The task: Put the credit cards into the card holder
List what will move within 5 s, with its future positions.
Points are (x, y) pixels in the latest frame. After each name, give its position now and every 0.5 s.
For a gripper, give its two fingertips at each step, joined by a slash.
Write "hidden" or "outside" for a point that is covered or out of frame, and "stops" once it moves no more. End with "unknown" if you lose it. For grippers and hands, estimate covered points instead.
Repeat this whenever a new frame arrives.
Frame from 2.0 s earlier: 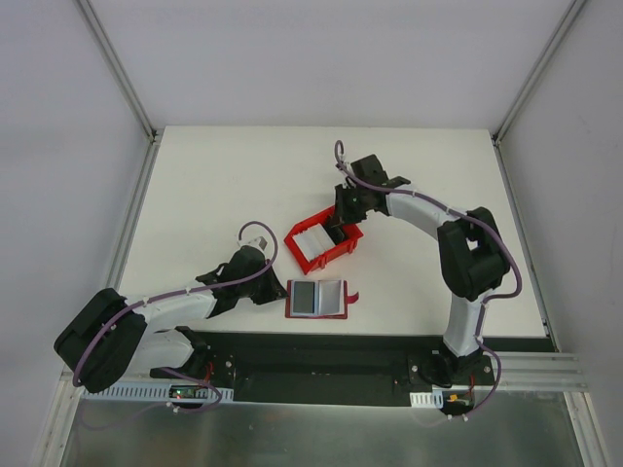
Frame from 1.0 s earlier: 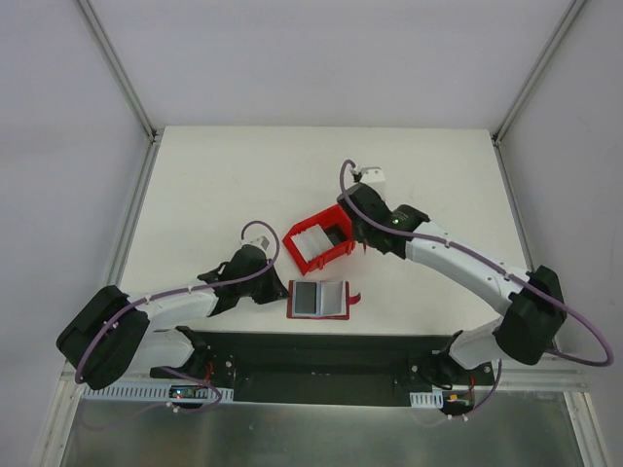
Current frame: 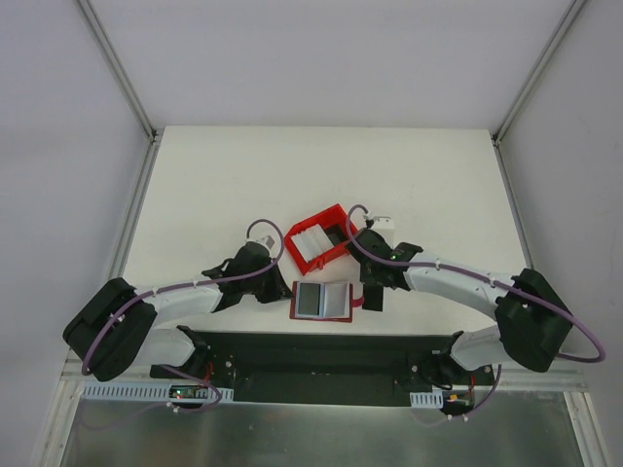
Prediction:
black credit card: (373, 297) (383, 300) (384, 299) (386, 312) (388, 326) (389, 334) (389, 334) (388, 333) (378, 329) (376, 324) (374, 306)
robot's right gripper: (369, 274)/(371, 275) (374, 278)/(384, 279) (375, 279)/(387, 280) (367, 301)/(378, 303) (370, 312)/(380, 314) (383, 312)/(407, 323) (394, 325)/(420, 337) (388, 328)/(409, 339) (385, 335)/(390, 338) (387, 333)/(389, 335) (394, 308)/(394, 308)

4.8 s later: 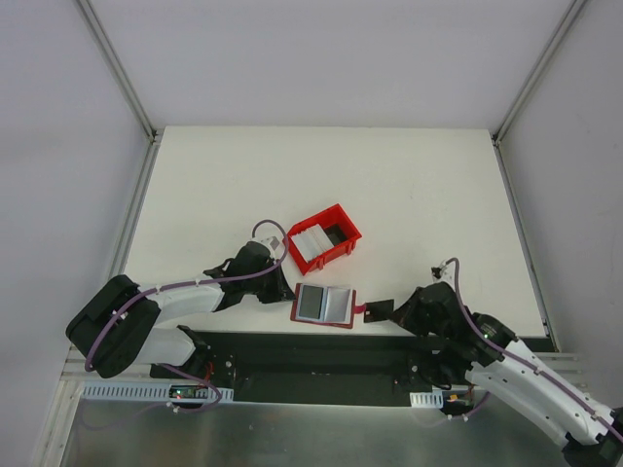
black credit card: (379, 311) (367, 297) (355, 282) (333, 294) (331, 298) (332, 295) (337, 279) (340, 267) stops
robot's left gripper: (296, 296)/(296, 296) (295, 296)/(295, 296) (283, 270)/(299, 272) (319, 267)/(325, 276) (323, 282)/(324, 287) (328, 290)/(328, 290) (330, 280)/(330, 280) (334, 263)/(334, 263) stops
robot's right gripper: (390, 316)/(390, 316) (397, 293)/(397, 293) (369, 284)/(369, 284) (348, 292)/(348, 292) (346, 295)/(346, 295) (346, 294)/(346, 294) (352, 287)/(365, 279) (345, 268)/(355, 266) (344, 260)/(345, 260) stops

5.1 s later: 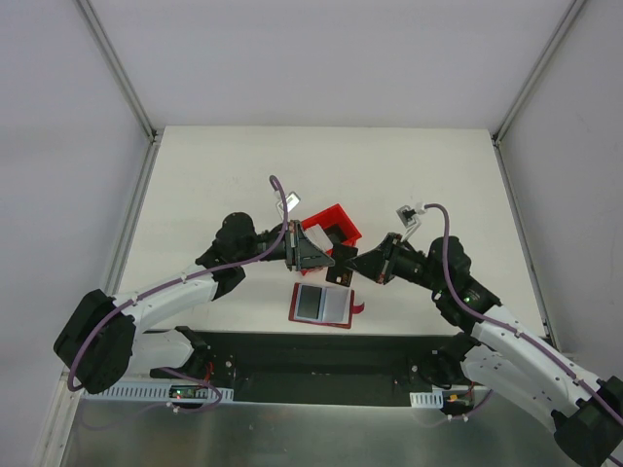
black credit card: (342, 266) (342, 283) (346, 296) (355, 301) stops
robot's left gripper: (334, 259)/(334, 259) (300, 276)/(312, 278) (283, 303)/(297, 303) (296, 299)/(306, 298) (298, 301)/(299, 301) (302, 295)/(303, 295) (303, 295)/(304, 295) (296, 300)/(299, 300) (295, 299)/(301, 298) (301, 300)/(301, 300) (303, 294)/(303, 294)
robot's right gripper: (345, 262)/(345, 262) (349, 278)/(349, 278) (344, 293)/(344, 293) (357, 299)/(357, 299) stops

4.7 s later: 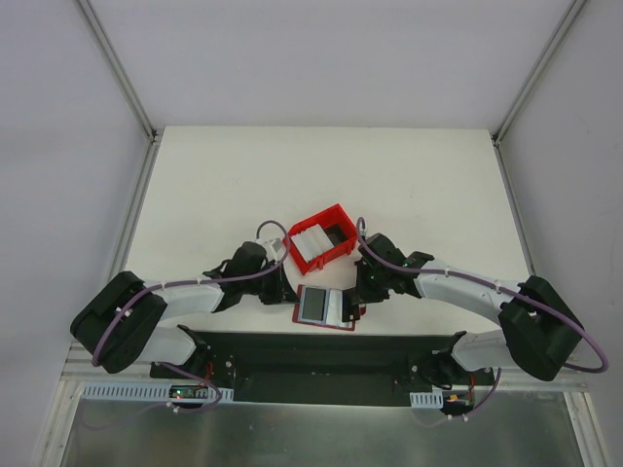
red card holder: (326, 307) (331, 306) (335, 305) (328, 311) (326, 312) (328, 310) (330, 309) (337, 305) stops
black credit card: (351, 305) (352, 303) (356, 302) (362, 299) (358, 304) (350, 305) (340, 300) (328, 290) (344, 299) (341, 301) (337, 302)
robot's left gripper: (301, 300)/(301, 300) (308, 292)/(308, 292) (324, 295)/(324, 295) (301, 306)/(301, 306) (299, 307)/(299, 307) (300, 307)/(300, 307) (304, 304)/(304, 304) (308, 302)/(308, 302) stops
robot's right gripper: (354, 301)/(354, 301) (356, 298)/(356, 298) (355, 298)/(355, 298) (363, 288)/(363, 288) (359, 303)/(359, 303) (357, 306)/(357, 306) (338, 294)/(338, 294) (328, 285)/(328, 285) (346, 295)/(346, 295) (343, 299)/(343, 299) (338, 298)/(338, 298)

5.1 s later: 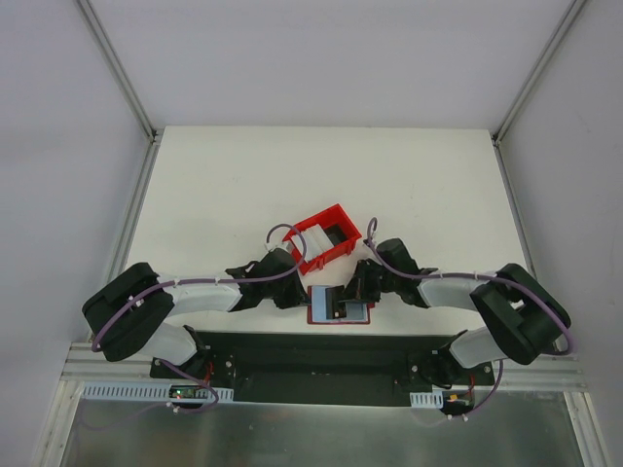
red card holder: (339, 305) (339, 306) (339, 306) (336, 307) (326, 303) (316, 294) stops
black credit card: (336, 303) (332, 304) (327, 305) (320, 306) (310, 303) (300, 295) (298, 291) stops
robot's left gripper: (309, 302)/(309, 302) (309, 302)/(309, 302) (309, 302)/(309, 302) (309, 302)/(309, 302) (295, 302)/(295, 302) (285, 293)/(285, 293) (284, 289)/(284, 289) (287, 287)/(287, 287) stops
robot's right gripper: (338, 299)/(338, 299) (330, 301)/(333, 302) (333, 303)/(341, 304) (325, 306)/(332, 307) (327, 267)/(343, 266) (313, 232)/(336, 229) (307, 243)/(330, 240) (309, 240)/(328, 239) (312, 236)/(326, 235) (318, 232)/(324, 232) (324, 229)/(328, 230)

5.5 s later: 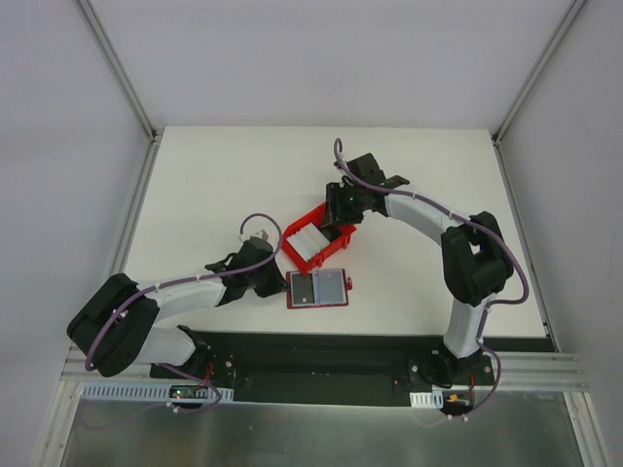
red card holder: (317, 289) (318, 288) (318, 288) (316, 289) (316, 289) (316, 289) (316, 289) (318, 295) (319, 302) stops
black credit card: (303, 289) (303, 288) (303, 287) (302, 287) (302, 287) (302, 287) (302, 288) (303, 295) (304, 302) stops
black credit card: hidden hidden hidden hidden (326, 228) (334, 226) (339, 221) (344, 228) (347, 267) (347, 295) (349, 294)
robot's left gripper: (288, 286)/(288, 286) (289, 286)/(289, 286) (289, 284)/(289, 284) (288, 283)/(288, 283) (288, 283)/(288, 283) (289, 283)/(289, 283) (291, 285)/(291, 285) (288, 289)/(288, 289) (292, 300)/(292, 300) stops
robot's right gripper: (323, 224)/(334, 224) (311, 229)/(326, 228) (308, 233)/(319, 232) (311, 230)/(317, 230) (320, 224)/(320, 224) (337, 220)/(337, 220) (348, 215)/(348, 215) (345, 199)/(345, 199) (350, 277)/(350, 277) (352, 285)/(352, 285) (351, 286)/(351, 286)

